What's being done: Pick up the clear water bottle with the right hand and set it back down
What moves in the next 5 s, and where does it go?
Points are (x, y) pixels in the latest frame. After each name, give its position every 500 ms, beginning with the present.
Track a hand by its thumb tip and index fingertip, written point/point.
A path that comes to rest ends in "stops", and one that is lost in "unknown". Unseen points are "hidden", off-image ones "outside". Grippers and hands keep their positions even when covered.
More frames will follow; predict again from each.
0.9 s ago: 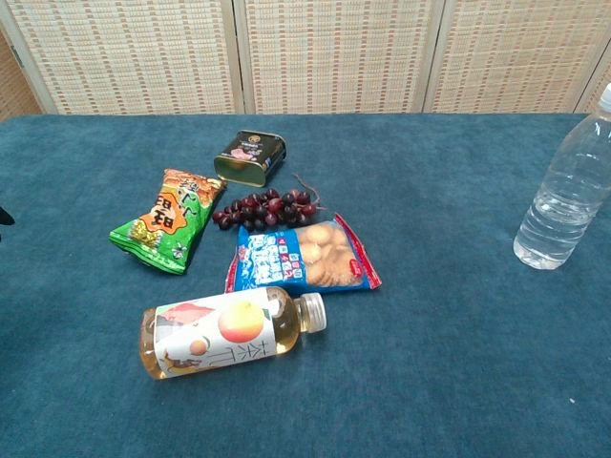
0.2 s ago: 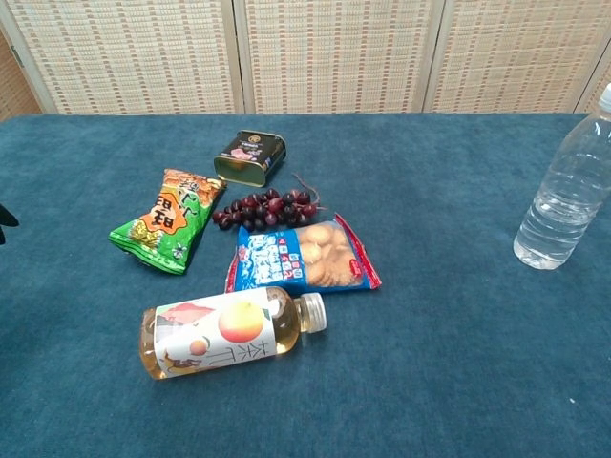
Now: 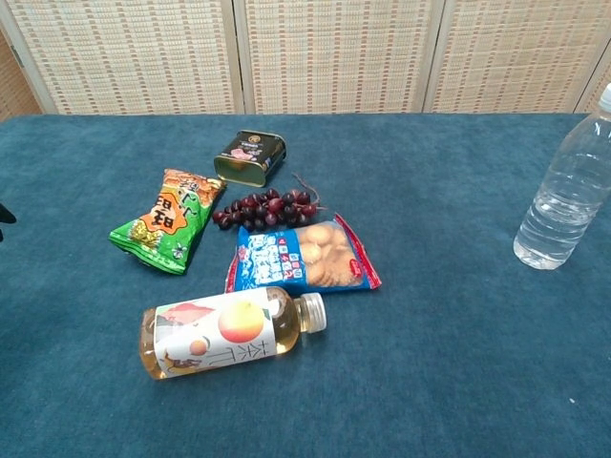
clear water bottle: (572, 186) (572, 186) (572, 186) (572, 186) (574, 180) (600, 169) (608, 154) (577, 177) (609, 156) (592, 167) (581, 161)
right robot hand: outside outside (580, 203)/(594, 128) (557, 189)/(561, 118) (558, 170)/(556, 141) (588, 163)/(582, 131) (601, 179)/(593, 143) (572, 167)/(551, 150) (599, 161)/(593, 123) (580, 166)/(564, 141) (593, 137)/(571, 120)

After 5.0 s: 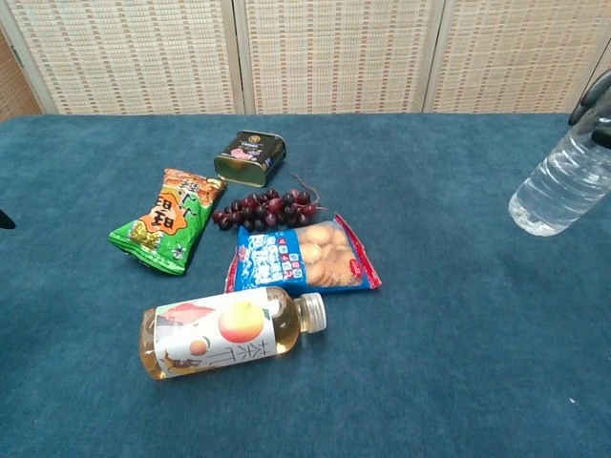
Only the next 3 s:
clear water bottle: (580, 162) (585, 142) (597, 153) (582, 148) (552, 178) (554, 186) (555, 192)
right robot hand: (594, 136)/(572, 120) (575, 141)/(565, 113) (575, 156)/(569, 121) (569, 149)/(560, 111) (532, 181)/(524, 156) (544, 198)/(530, 127) outside

